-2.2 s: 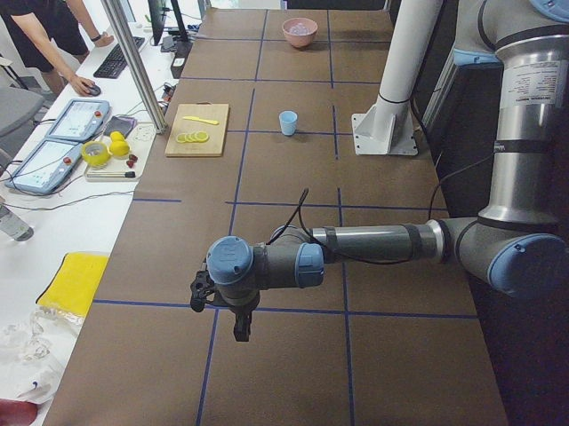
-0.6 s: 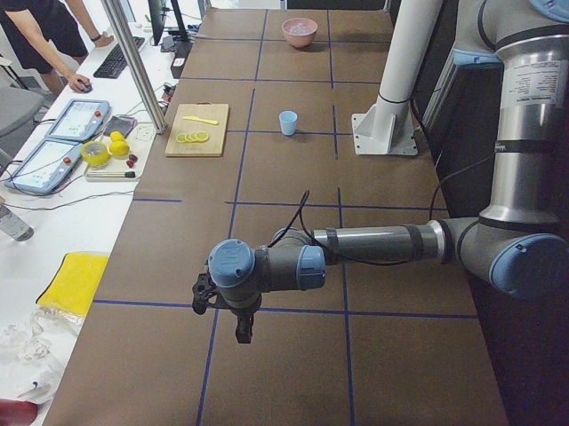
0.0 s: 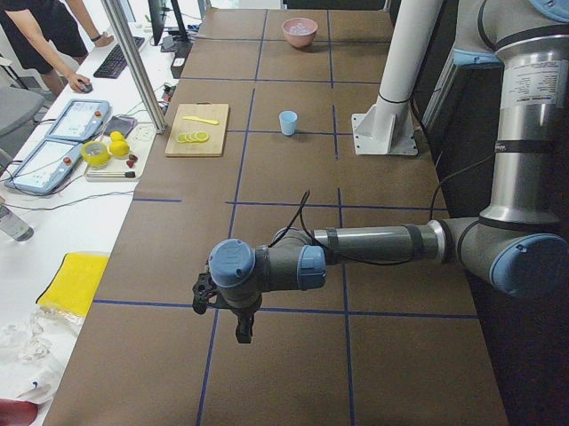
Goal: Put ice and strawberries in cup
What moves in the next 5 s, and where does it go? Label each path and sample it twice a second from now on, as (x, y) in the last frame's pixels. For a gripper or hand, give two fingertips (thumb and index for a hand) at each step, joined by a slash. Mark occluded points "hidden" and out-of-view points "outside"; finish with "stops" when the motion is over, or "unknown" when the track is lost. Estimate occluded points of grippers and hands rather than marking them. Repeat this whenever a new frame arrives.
right gripper: outside outside (293, 19)/(293, 17) (294, 22)/(294, 20) (294, 26)/(294, 24) (295, 28)/(295, 26) stops

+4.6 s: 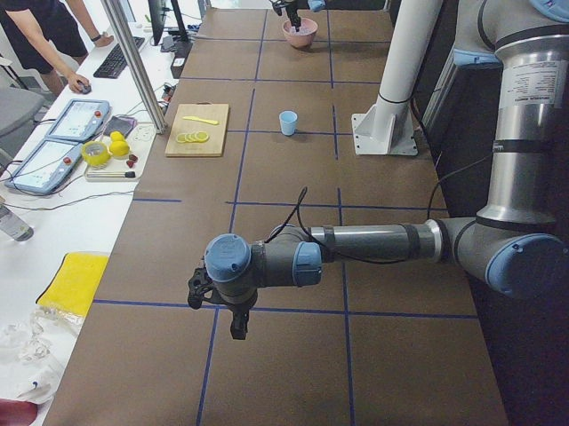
right gripper: (298, 31)/(298, 30) (297, 31)/(297, 29) (296, 30)/(296, 29) (290, 26)/(290, 24) (281, 20)/(281, 18) (273, 14)/(273, 13) (272, 36)/(272, 35) (273, 59)/(273, 57) (280, 84)/(280, 82) (287, 106)/(287, 104) (290, 111)/(290, 109)
hand on the left: (88, 83)/(85, 88) (88, 82)/(86, 88) (89, 82)/(86, 88) (89, 82)/(86, 88) (89, 82)/(87, 88) (90, 83)/(87, 88) (87, 80)/(88, 82) (85, 77)/(88, 77) (85, 77)/(84, 80) (85, 78)/(81, 84) (87, 83)/(84, 89)

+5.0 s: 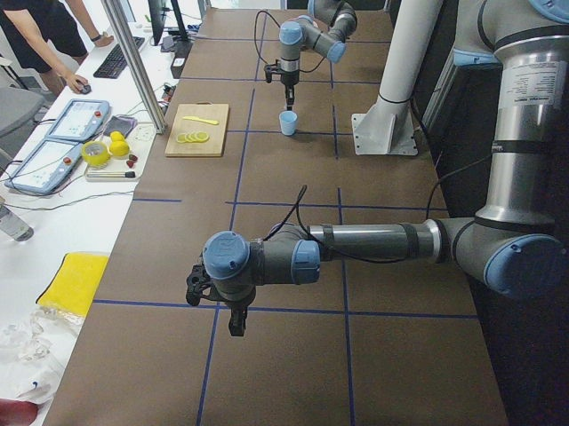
left gripper: (234, 335)/(241, 335) (234, 335)/(241, 335) (234, 335)/(241, 335) (233, 334)/(240, 334) (232, 332)/(239, 332) (231, 329)/(238, 329) (231, 324)/(238, 324) (230, 318)/(238, 318) (230, 315)/(238, 315) stops
right gripper: (290, 111)/(290, 109) (290, 112)/(290, 110) (290, 113)/(290, 110) (288, 110)/(288, 107) (282, 96)/(282, 93) (278, 68)/(278, 65) (287, 48)/(287, 46) (295, 28)/(295, 26) (300, 20)/(300, 18) (301, 23)/(301, 21) (301, 26)/(301, 24)
hand on the left: (87, 83)/(84, 89) (87, 83)/(84, 88) (85, 81)/(83, 87) (58, 63)/(57, 70) (43, 41)/(43, 49) (50, 21)/(49, 30) (67, 19)/(66, 27) (84, 16)/(83, 23) outside outside outside
hand on the right: (103, 44)/(113, 40) (103, 44)/(113, 40) (103, 44)/(113, 40) (103, 44)/(112, 40) (99, 32)/(108, 31) (93, 10)/(100, 14) outside outside outside outside outside

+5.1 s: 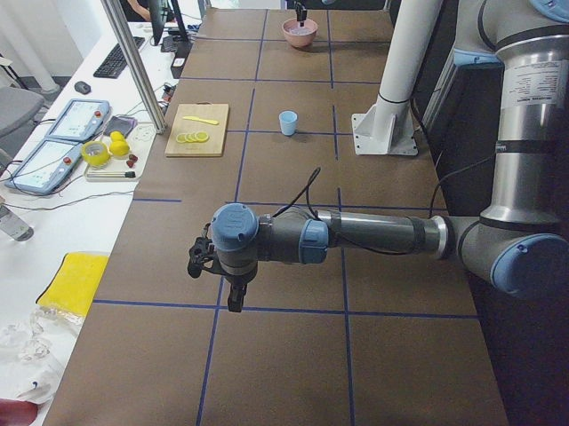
right gripper: (301, 27)/(301, 25) (302, 28)/(302, 26) (303, 30)/(303, 28) (304, 31)/(304, 29) (305, 32)/(305, 30) (305, 33)/(305, 31) (304, 32)/(304, 31) (304, 32)/(304, 31) (297, 26)/(297, 25) (290, 21)/(290, 20) (285, 26)/(285, 24)

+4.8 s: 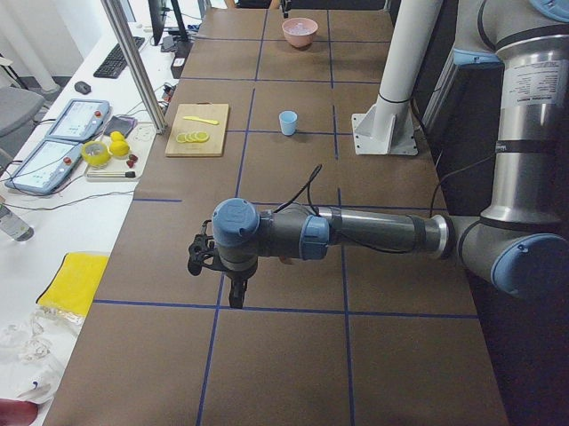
right gripper: (285, 18)/(285, 16) (284, 45)/(284, 43) (282, 72)/(282, 70) (282, 91)/(282, 90) (285, 103)/(285, 102) (287, 115)/(287, 114) (287, 117)/(287, 114) (283, 105)/(283, 102) (277, 85)/(277, 83) (274, 59)/(274, 57) (279, 33)/(279, 31)
hand on the left: (233, 4)/(233, 8) (233, 4)/(233, 8) (233, 4)/(233, 8) (233, 4)/(233, 8) (233, 4)/(233, 8) (233, 4)/(233, 8) (233, 4)/(233, 8) outside outside outside (247, 4)/(245, 8)
hand on the right: (271, 5)/(270, 10) outside outside outside outside (271, 5)/(270, 10) (271, 5)/(270, 10) outside outside outside (282, 5)/(282, 9)

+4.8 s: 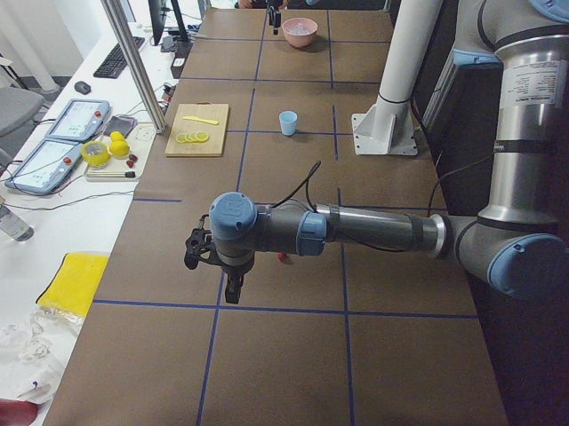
right gripper: (276, 35)/(276, 33) (285, 29)/(285, 27) (295, 23)/(295, 21) (300, 21)/(300, 19) (301, 22)/(301, 20) (301, 24)/(301, 22) (301, 27)/(301, 25) stops
hand on the left: (249, 4)/(247, 8) (241, 4)/(239, 8) (233, 4)/(231, 8) (228, 4)/(226, 8) (225, 4)/(222, 8) (224, 4)/(221, 8) (230, 4)/(227, 8) stops
hand on the right: (284, 4)/(284, 9) (279, 5)/(278, 9) (274, 5)/(272, 10) (271, 5)/(269, 10) (271, 5)/(269, 10) (273, 5)/(272, 10) (280, 5)/(280, 10) (277, 5)/(277, 10) (274, 5)/(272, 10) stops

